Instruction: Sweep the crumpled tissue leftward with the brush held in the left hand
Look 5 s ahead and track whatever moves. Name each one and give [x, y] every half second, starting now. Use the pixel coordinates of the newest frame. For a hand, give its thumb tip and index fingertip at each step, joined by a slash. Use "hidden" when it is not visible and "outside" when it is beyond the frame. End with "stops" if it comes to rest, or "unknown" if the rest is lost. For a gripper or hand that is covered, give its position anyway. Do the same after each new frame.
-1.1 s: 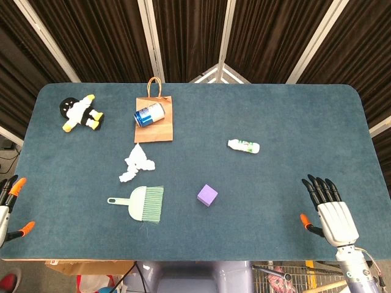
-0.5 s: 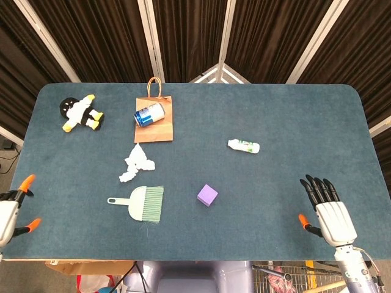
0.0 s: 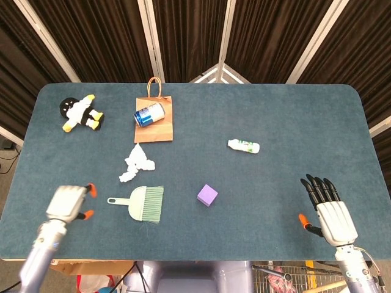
pale green hand brush: [141, 203] [141, 203] [141, 203] [141, 203] [141, 203] [139, 204] [145, 187] [160, 165] [157, 170] [100, 157] [108, 153]
small white tissue wad: [127, 176] [127, 176] [127, 176] [127, 176] [127, 176] [127, 176] [127, 176] hidden hidden [117, 172] [111, 169]
left robot hand: [92, 212]/[94, 195] [127, 206]/[129, 197] [128, 204]/[129, 195] [125, 207]/[127, 197] [122, 208]/[125, 198] [122, 207]/[124, 199] [126, 188]/[128, 179] [141, 165]/[143, 156] [141, 170]/[144, 161] [83, 160]/[83, 151] [89, 156]/[89, 147]

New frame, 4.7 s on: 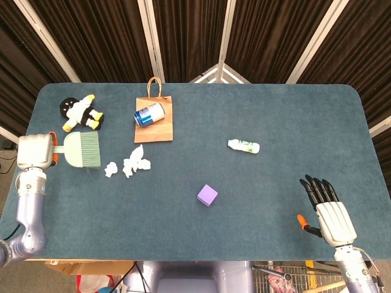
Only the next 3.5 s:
pale green hand brush: [75, 150] [129, 156] [131, 163] [89, 148] [112, 152] [142, 164] [105, 155] [64, 143]
large crumpled white tissue: [133, 160] [133, 160] [131, 159] [106, 158] [96, 157] stops
small white tissue wad: [111, 169] [111, 169] [111, 169] [97, 151] [91, 143] stops
small white tissue wad: [144, 164] hidden hidden [145, 161] hidden hidden hidden [103, 161]
left robot hand: [56, 154]/[56, 145] [111, 157]/[111, 148] [114, 165]/[115, 157] [70, 152]/[69, 144] [93, 156]/[92, 148] [125, 166]/[125, 158] [88, 158]/[87, 150] [46, 148]/[45, 140]

